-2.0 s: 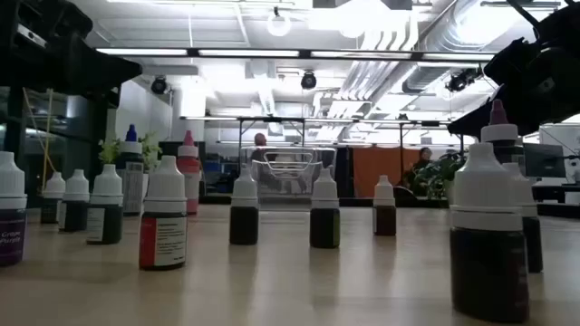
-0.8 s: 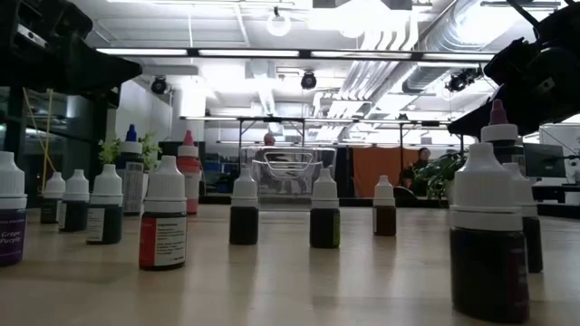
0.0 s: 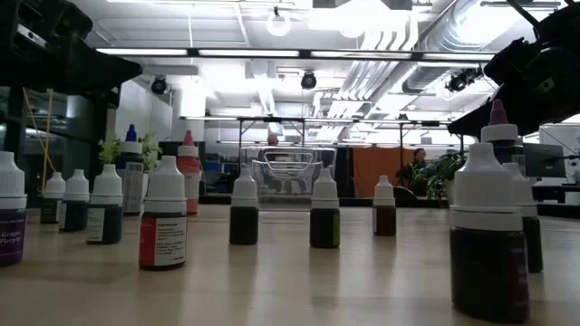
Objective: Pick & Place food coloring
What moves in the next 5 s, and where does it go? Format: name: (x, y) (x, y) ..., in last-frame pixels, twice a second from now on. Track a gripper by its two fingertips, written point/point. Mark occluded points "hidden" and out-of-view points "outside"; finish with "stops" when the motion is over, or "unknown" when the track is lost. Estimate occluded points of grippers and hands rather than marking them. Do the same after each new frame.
left gripper: (141, 69)/(140, 72) (142, 69)/(140, 72) (143, 68)/(141, 72) (146, 59)/(144, 62) (150, 89)/(149, 91) (163, 62)/(164, 62) (176, 34)/(179, 34) (163, 32)/(167, 31) (125, 75)/(129, 75) (136, 102)/(140, 102) (122, 123)/(126, 124)

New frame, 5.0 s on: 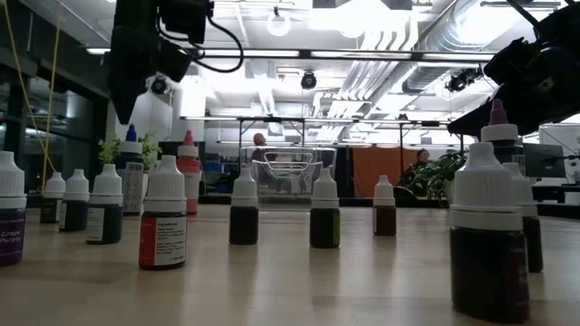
blue-capped food coloring bottle: (130, 175) (130, 175) (130, 175) (130, 175) (130, 175) (129, 175) (127, 174) (128, 163) (132, 145) (136, 128) (198, 68)
left gripper: (122, 123)/(126, 124) (125, 129)/(129, 131) (128, 135)/(132, 138) (130, 140)/(135, 143) (132, 141)/(137, 145) (134, 148)/(133, 149) (130, 149)/(130, 150) (128, 138)/(131, 137) (131, 118)/(134, 118) (133, 99)/(138, 98) (186, 46)/(195, 43)

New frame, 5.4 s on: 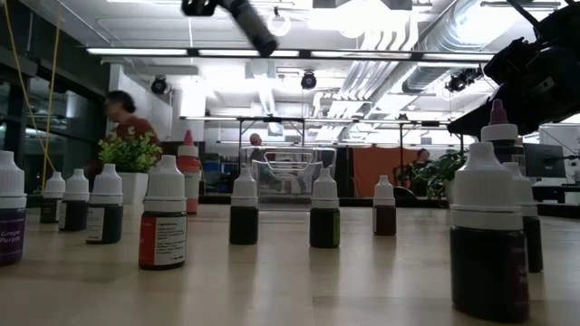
blue-capped food coloring bottle: (247, 21) (277, 49) (293, 80) (286, 116) (273, 153) (267, 170) (264, 173) (267, 174) (270, 179) stops
left gripper: (228, 4)/(240, 0) (258, 35)/(270, 29) (278, 70)/(289, 62) (275, 105)/(285, 99) (264, 136)/(275, 133) (258, 152)/(270, 151) (256, 155)/(268, 154) (260, 156)/(272, 155) (262, 162)/(274, 161) (263, 158)/(276, 156) (264, 152)/(277, 149)

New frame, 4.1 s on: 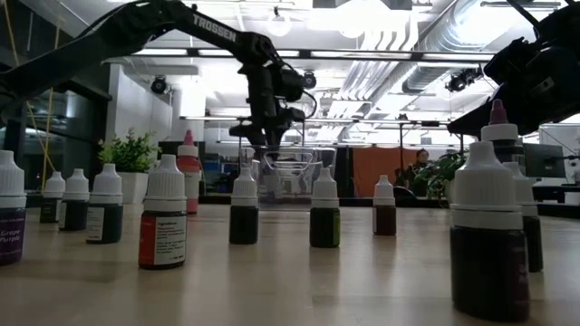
left gripper: (263, 164)/(275, 162) (263, 157)/(276, 155) (264, 150)/(277, 147) (263, 136)/(276, 131) (237, 91)/(246, 83) (222, 43)/(229, 31) (146, 72)/(152, 68) (116, 100)/(122, 97) (159, 98)/(170, 102) (170, 123)/(186, 128) (169, 140)/(185, 142)

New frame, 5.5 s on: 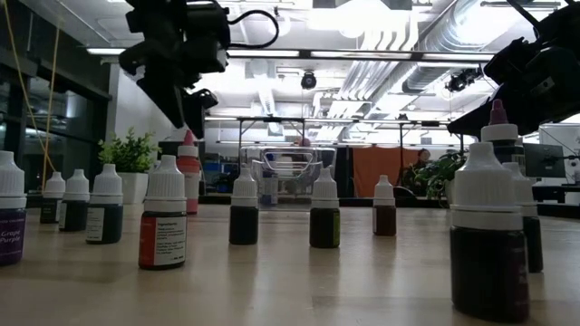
pink food coloring bottle: (188, 177) (188, 177) (188, 177) (188, 177) (190, 176) (198, 159) (217, 119) (235, 78) (260, 37) (290, 3) hidden
left gripper: (179, 128)/(199, 139) (179, 140)/(198, 146) (179, 147)/(197, 151) (179, 154)/(196, 156) (183, 156)/(195, 156) (192, 141)/(201, 139) (207, 103)/(216, 99) (222, 65)/(230, 58) (231, 43)/(239, 34) outside outside

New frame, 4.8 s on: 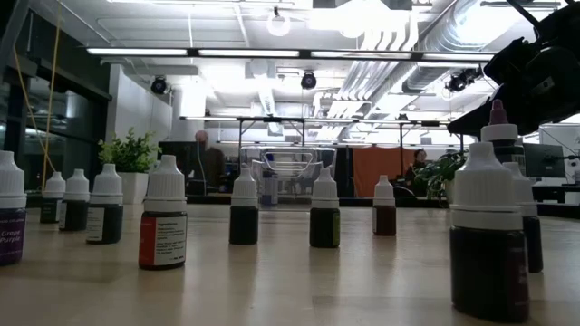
pink food coloring bottle: hidden (304, 71) (303, 144) (293, 163) (287, 174) (285, 181) stops
left gripper: outside (294, 63)/(300, 57) (298, 132)/(304, 129) (288, 149)/(295, 146) (283, 159)/(289, 157) (282, 167)/(288, 164) (282, 158)/(288, 155) (281, 149)/(287, 146) (281, 139)/(286, 137) (264, 91)/(269, 85) (258, 44)/(261, 39)

